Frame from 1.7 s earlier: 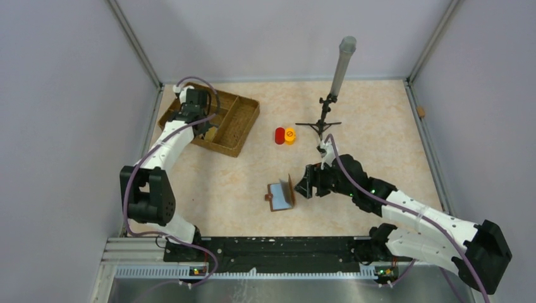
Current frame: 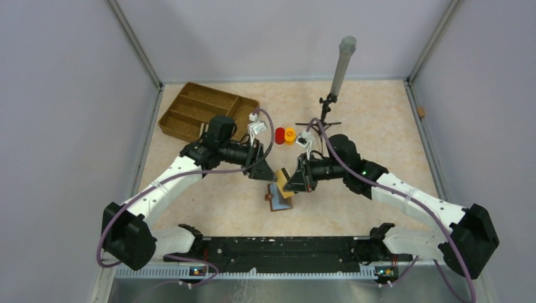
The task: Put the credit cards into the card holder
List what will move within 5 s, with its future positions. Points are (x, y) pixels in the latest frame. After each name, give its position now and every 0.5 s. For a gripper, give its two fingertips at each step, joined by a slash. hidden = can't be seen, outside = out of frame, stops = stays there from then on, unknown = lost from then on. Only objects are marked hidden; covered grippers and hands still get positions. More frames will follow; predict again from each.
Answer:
brown card holder with blue sleeves: (281, 195) (281, 195) (281, 195) (288, 193) (294, 192) (299, 191) stops
gold credit card with black stripe: (285, 182) hidden hidden hidden hidden hidden (309, 186) (309, 186) (309, 188) stops
robot's left gripper: (273, 174)/(277, 178) (236, 170)/(251, 165) (230, 179)/(245, 171) (235, 181)/(250, 175) (253, 185)/(268, 180) (266, 185)/(281, 181) (277, 184)/(291, 182) (275, 184)/(284, 183) stops
robot's right gripper: (283, 188)/(283, 188) (277, 191)/(277, 191) (273, 201)/(273, 201) (286, 195)/(286, 195) (297, 196)/(297, 196) (306, 195)/(306, 195) (310, 189)/(310, 189) (308, 194)/(308, 194) (309, 194)/(309, 194) (308, 196)/(308, 196) (304, 197)/(304, 197)

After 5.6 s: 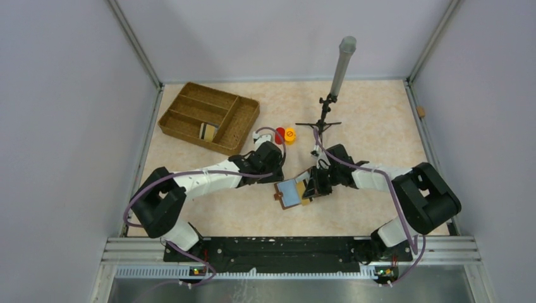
brown card holder with blue sleeves: (296, 190) (297, 190) (298, 190) (297, 190) (296, 191) (296, 191) (295, 191) (298, 190) (304, 188) (309, 185) (311, 183)
gold credit card with black stripe: (305, 192) (304, 193) (304, 193) (302, 192) (300, 192) (298, 191) (297, 190) (299, 189) (306, 185) (311, 181) (311, 178)
robot's left gripper: (271, 178)/(282, 176) (273, 187)/(281, 185) (275, 185)/(280, 185) (275, 183)/(279, 183) (275, 183)/(278, 182) (275, 182)/(278, 181) (274, 182)/(277, 181) (272, 184)/(277, 183) (267, 187)/(274, 186) (269, 189)/(276, 188) (275, 190)/(280, 189)
robot's right gripper: (303, 197)/(303, 197) (303, 197)/(303, 197) (301, 199)/(301, 199) (298, 198)/(298, 198) (297, 196)/(297, 196) (295, 195)/(295, 195) (293, 194)/(293, 194) (293, 194)/(295, 194) (298, 189)/(306, 190) (304, 187)/(314, 186) (309, 183)/(314, 182)

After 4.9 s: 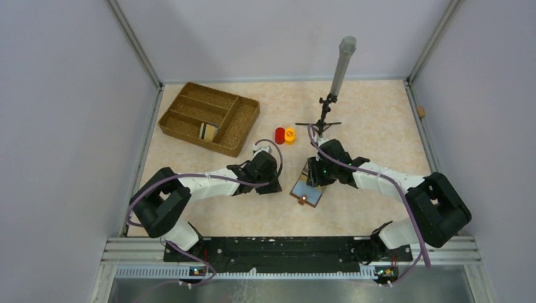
brown card holder with blue sleeves: (311, 183) (309, 186) (303, 193) stops
gold credit card with black stripe: (311, 177) (311, 182) (308, 187) (296, 178) (291, 178) (290, 181) (295, 185) (307, 191) (308, 192) (306, 192) (303, 194)
robot's left gripper: (275, 190)/(280, 189) (275, 190)/(280, 190) (269, 181)/(276, 180) (280, 171)/(291, 171) (290, 173)/(292, 173) (290, 176)/(290, 176) (290, 177)/(294, 178) (273, 187)/(284, 185) (274, 191)/(284, 189) (277, 193)/(283, 192) (279, 193)/(282, 192)
robot's right gripper: (307, 183)/(314, 181) (311, 185)/(311, 185) (305, 193)/(305, 193) (292, 181)/(292, 181) (286, 183)/(286, 183) (294, 181)/(295, 179) (294, 184)/(294, 184) (308, 194)/(308, 194) (311, 195)/(311, 195) (308, 195)/(308, 195) (306, 197)/(306, 197)

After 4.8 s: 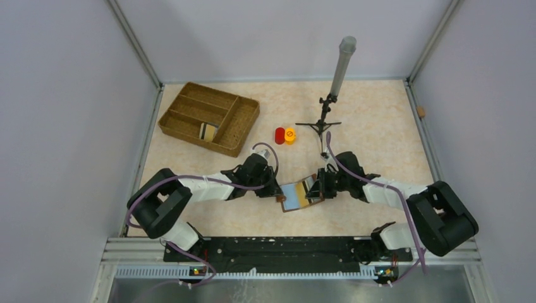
gold credit card with black stripe: (304, 193) (302, 195) (302, 195) (300, 196) (303, 195) (308, 194) (303, 195) hidden hidden (293, 198) (294, 198)
robot's left gripper: (279, 193)/(282, 193) (280, 193)/(281, 192) (280, 193)/(281, 192) (281, 192)/(281, 192) (282, 194)/(282, 194) (283, 194)/(283, 194) (286, 195)/(286, 195) (285, 194)/(285, 194) (277, 195)/(279, 194) (267, 196)/(281, 193) (274, 198)/(289, 195)
robot's right gripper: (306, 196)/(306, 196) (305, 197)/(305, 197) (305, 196)/(305, 196) (302, 199)/(302, 199) (303, 196)/(308, 197) (306, 196)/(315, 196) (296, 201)/(308, 198) (291, 205)/(303, 199) (289, 206)/(304, 197) (299, 192)/(317, 185) (314, 196)/(331, 193)

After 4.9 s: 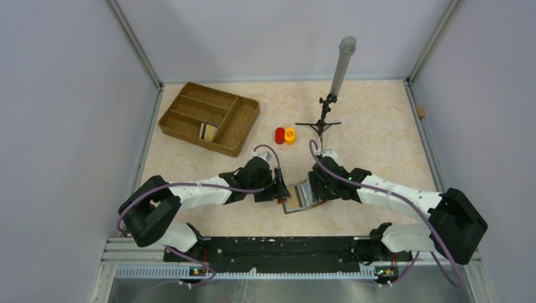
robot's left gripper: (274, 198)/(289, 195) (277, 198)/(289, 196) (277, 203)/(280, 203) (281, 202)/(281, 202) (281, 201)/(281, 201) (281, 201)/(281, 201) (280, 200)/(280, 200) (278, 201)/(278, 201) (275, 202)/(275, 202) stops
robot's right gripper: (314, 195)/(331, 192) (315, 196)/(330, 194) (316, 196)/(331, 194) (311, 189)/(328, 185) (294, 197)/(310, 190) (292, 201)/(307, 194) (295, 199)/(309, 193) (299, 195)/(314, 189) stops

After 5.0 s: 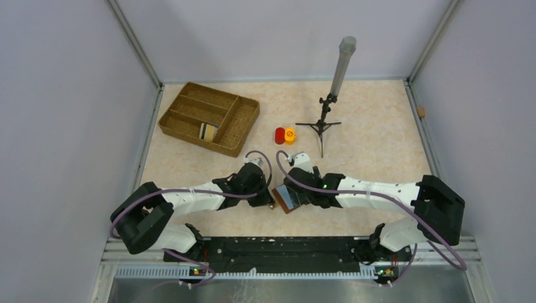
wicker divided tray: (209, 119) (209, 119) (209, 119) (209, 119) (209, 119) (207, 118) (207, 118) (216, 130) (230, 140) (236, 140) (237, 139)
stack of credit cards: (209, 131) (209, 131) (209, 131) (209, 131) (208, 131) (206, 131) (206, 131) (202, 141) (215, 150) (220, 152) (221, 151)
robot's left gripper: (274, 202)/(274, 202) (270, 196)/(270, 196) (237, 174)/(258, 169) (190, 149)/(211, 138) (187, 134)/(207, 124) (176, 144)/(192, 130) (182, 140)/(190, 133) (186, 136)/(187, 136) (198, 143)/(199, 143) (205, 146)/(205, 145) (206, 145)/(206, 145)
robot's right gripper: (295, 196)/(311, 190) (277, 203)/(291, 196) (286, 180)/(303, 172) (257, 152)/(273, 142) (237, 148)/(252, 140) (219, 135)/(232, 125) (216, 134)/(228, 124) (225, 148)/(237, 138) (225, 136)/(240, 127) (217, 151)/(232, 142) (220, 151)/(234, 143)

